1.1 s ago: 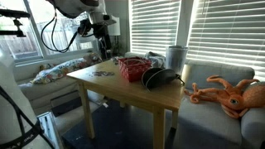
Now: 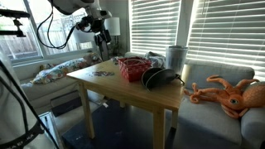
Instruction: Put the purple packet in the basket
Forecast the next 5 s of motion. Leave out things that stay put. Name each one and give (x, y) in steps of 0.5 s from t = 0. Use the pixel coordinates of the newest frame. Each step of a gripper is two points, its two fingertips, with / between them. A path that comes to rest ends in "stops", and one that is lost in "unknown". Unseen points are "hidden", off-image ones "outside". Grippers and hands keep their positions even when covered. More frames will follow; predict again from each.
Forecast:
purple packet: (120, 61) (120, 61) (120, 61) (120, 61) (120, 61) (120, 61) (120, 61) (120, 60) (121, 56) (121, 49) (122, 43)
gripper: (109, 50)/(103, 52) (113, 46)/(105, 50) (114, 48)/(106, 52) (114, 48)/(106, 52) (114, 50)/(108, 55) (116, 52)/(110, 57) (118, 56)/(114, 59) (117, 57)/(116, 58) (116, 55)/(116, 55) (116, 46)/(116, 46) (118, 39)/(118, 39)

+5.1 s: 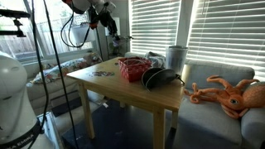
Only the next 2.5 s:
purple packet: (122, 41) (127, 45) (131, 48) (133, 53) (134, 58) (135, 62)
gripper: (119, 39)/(119, 40) (123, 43)/(123, 43) (128, 46)/(128, 47) (130, 51)/(131, 52) (123, 44)/(125, 48) (109, 35)/(109, 42)

